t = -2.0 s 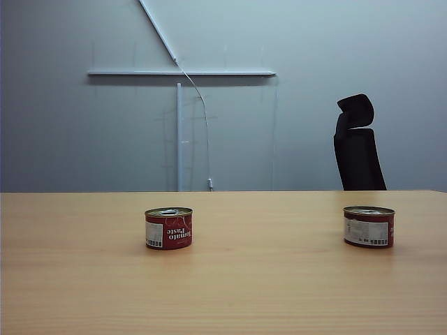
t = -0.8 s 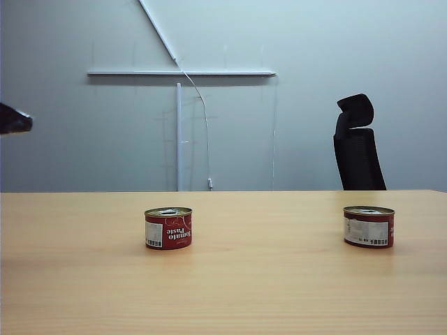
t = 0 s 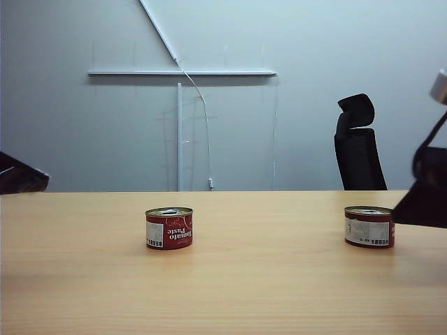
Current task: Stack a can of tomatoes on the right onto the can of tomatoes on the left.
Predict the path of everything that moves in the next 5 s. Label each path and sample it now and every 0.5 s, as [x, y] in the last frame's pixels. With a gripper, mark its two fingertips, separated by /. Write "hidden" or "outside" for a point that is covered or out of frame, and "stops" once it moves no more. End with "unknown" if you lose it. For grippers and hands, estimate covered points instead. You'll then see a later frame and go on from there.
red tomato paste can with white label: [369, 227] [369, 227] [359, 220] [313, 190] [210, 170] [173, 193] [169, 195] [168, 195] [168, 194] [167, 195] [166, 198]
robot's right gripper: [410, 212]/outside [349, 224]/[407, 221] [350, 225]/[399, 223] [298, 182]/[328, 186] [184, 172]/[212, 174] [163, 193]/[193, 193] [159, 196]/[189, 195] [160, 196]/[190, 195] [158, 193]/[191, 192] [157, 192]/[190, 192] [145, 191]/[195, 190]

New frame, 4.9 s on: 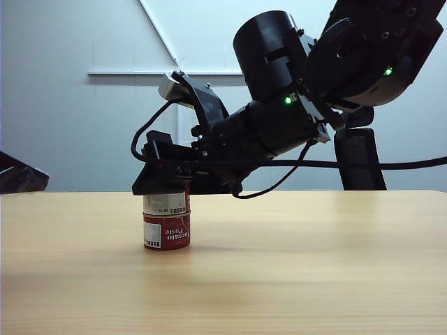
robot's left gripper: [44, 183]/[44, 183] [44, 183]/[44, 183] [43, 182]/[43, 182] [19, 183]/[19, 183] outside outside outside stops
robot's right gripper: [152, 191]/[190, 190] [148, 175]/[197, 176] outside/[215, 26] outside outside outside outside outside outside outside outside

